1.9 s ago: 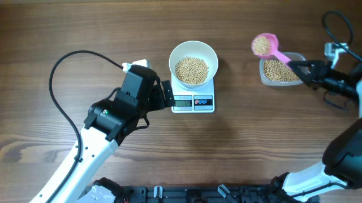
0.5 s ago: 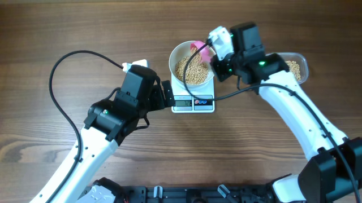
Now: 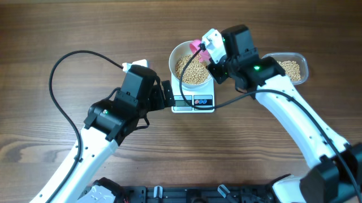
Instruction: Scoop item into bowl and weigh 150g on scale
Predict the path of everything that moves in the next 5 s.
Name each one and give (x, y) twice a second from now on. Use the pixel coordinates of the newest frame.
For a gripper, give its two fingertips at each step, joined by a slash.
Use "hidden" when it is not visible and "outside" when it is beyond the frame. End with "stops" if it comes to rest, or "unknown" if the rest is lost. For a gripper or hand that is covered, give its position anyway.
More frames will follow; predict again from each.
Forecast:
pink plastic scoop: (201, 51) (202, 52) (197, 61) (218, 55) (258, 38) (285, 39) (299, 48) (301, 54) (294, 63) (284, 69) (280, 70)
robot's right gripper: (212, 59)/(212, 59) (215, 62)/(215, 62) (210, 62)/(211, 62) (239, 60)/(239, 60) (272, 54)/(272, 54) (307, 49)/(308, 50) (305, 62)/(306, 62) (310, 63)/(310, 63) (302, 70)/(302, 70) (282, 74)/(282, 74) (282, 76)/(283, 76)

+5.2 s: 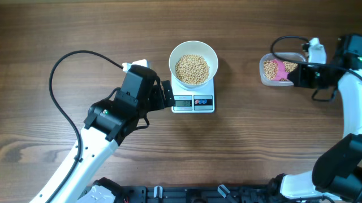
pink plastic scoop: (278, 71) (288, 65) (298, 58) (254, 33) (221, 38) (202, 47) (204, 46) (201, 49) stops
robot's right gripper: (289, 76)/(290, 76) (308, 76)/(309, 76) (319, 72)/(319, 72) (277, 42)/(277, 42) (216, 53)/(216, 53) (217, 57)/(217, 57) (218, 57)/(218, 56) (216, 57)/(216, 56) (217, 56)/(217, 55) (212, 58)/(212, 58) (213, 59)/(214, 59)

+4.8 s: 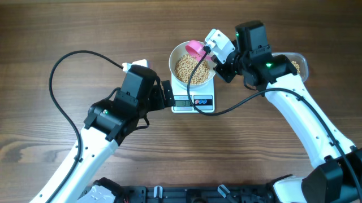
pink plastic scoop: (199, 51) (199, 50) (214, 34) (266, 27) (292, 63) (286, 70) (282, 69) (286, 64) (289, 60) (266, 55) (215, 54)
robot's right gripper: (213, 58)/(213, 58) (214, 57)/(214, 57) (212, 46)/(212, 46) (290, 38)/(290, 38) (303, 70)/(303, 70) (290, 77)/(290, 77) (283, 78)/(283, 78) (299, 77)/(299, 77) (308, 73)/(308, 73) (301, 63)/(301, 63) (236, 58)/(236, 58)

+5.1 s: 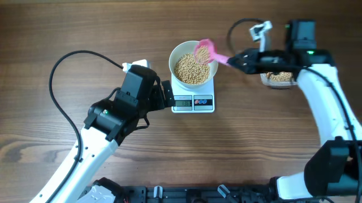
pink plastic scoop: (209, 54) (199, 54) (197, 55) (199, 54) (200, 54) (200, 52) (209, 48) (253, 35) (268, 39) (274, 48) (281, 57)
robot's right gripper: (229, 62)/(229, 62) (214, 61)/(214, 61) (212, 62)/(212, 62) (214, 62)/(214, 62) (217, 61)/(217, 60) (215, 60)/(215, 60) (212, 57)/(213, 57) (268, 42)/(268, 42) (302, 69)/(302, 69) (296, 70)/(296, 69) (287, 65)/(287, 65)

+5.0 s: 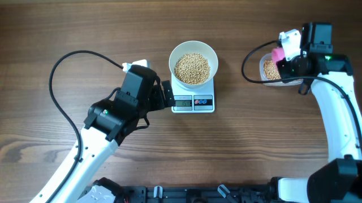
pink plastic scoop: (281, 57) (240, 42) (207, 26) (203, 14) (202, 16) (198, 22) (194, 28) (199, 39) (201, 51) (198, 59) (193, 67)
robot's right gripper: (287, 65)/(287, 65) (259, 41)/(260, 41) (226, 38)/(227, 38) (226, 29)/(226, 29) (226, 29)/(226, 29) (226, 29)/(226, 29) (219, 37)/(219, 36) (220, 53)/(220, 53) (214, 61)/(214, 61) (214, 65)/(214, 65) (209, 75)/(209, 74)

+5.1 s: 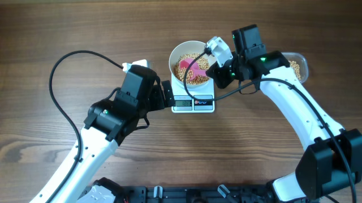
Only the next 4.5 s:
pink plastic scoop: (192, 68) (200, 56) (198, 55) (195, 56) (196, 55) (196, 54) stops
robot's right gripper: (208, 72)/(208, 72) (216, 62)/(216, 62) (216, 61)/(216, 61) (211, 62)/(211, 62) (214, 60)/(214, 60) stops

